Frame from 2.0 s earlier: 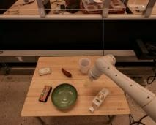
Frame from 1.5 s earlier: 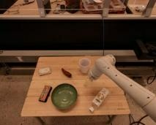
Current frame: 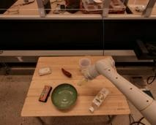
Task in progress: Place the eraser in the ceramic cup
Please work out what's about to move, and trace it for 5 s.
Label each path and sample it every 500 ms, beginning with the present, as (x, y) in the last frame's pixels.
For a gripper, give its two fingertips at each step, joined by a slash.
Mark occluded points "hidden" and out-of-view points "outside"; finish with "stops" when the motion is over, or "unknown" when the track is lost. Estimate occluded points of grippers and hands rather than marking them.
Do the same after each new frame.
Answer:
robot's right gripper: (83, 73)/(80, 85) (74, 73)/(73, 86) (66, 78)/(65, 93) (55, 90)/(57, 106) (55, 90)/(56, 106) (49, 94)/(50, 111) (45, 92)/(46, 111) (47, 88)/(45, 107) (48, 88)/(45, 106) (49, 86)/(45, 103) (49, 85)/(44, 102)

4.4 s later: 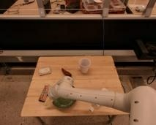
black eraser with orange label: (45, 94) (45, 94) (45, 94) (45, 94) (45, 93) (45, 93) (44, 90) (50, 86) (67, 85) (79, 83) (89, 81)
robot's right gripper: (49, 86)/(45, 103) (49, 86)/(44, 102) (49, 85)/(45, 101) (49, 85)/(45, 101) (49, 85)/(44, 100) (47, 89)/(45, 96) (45, 91)/(45, 92) (49, 86)/(48, 87) (67, 87)/(67, 88) (80, 86)/(79, 87) (91, 83)/(90, 84)

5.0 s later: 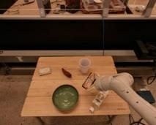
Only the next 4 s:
black eraser with orange label: (89, 81) (90, 71) (89, 65) (87, 62) (85, 59) (85, 61) stops
robot's right gripper: (91, 83)/(90, 84) (94, 74)/(93, 75) (88, 66)/(87, 67) (87, 60)/(86, 61) (87, 59)/(85, 64) (89, 58)/(84, 69) stops

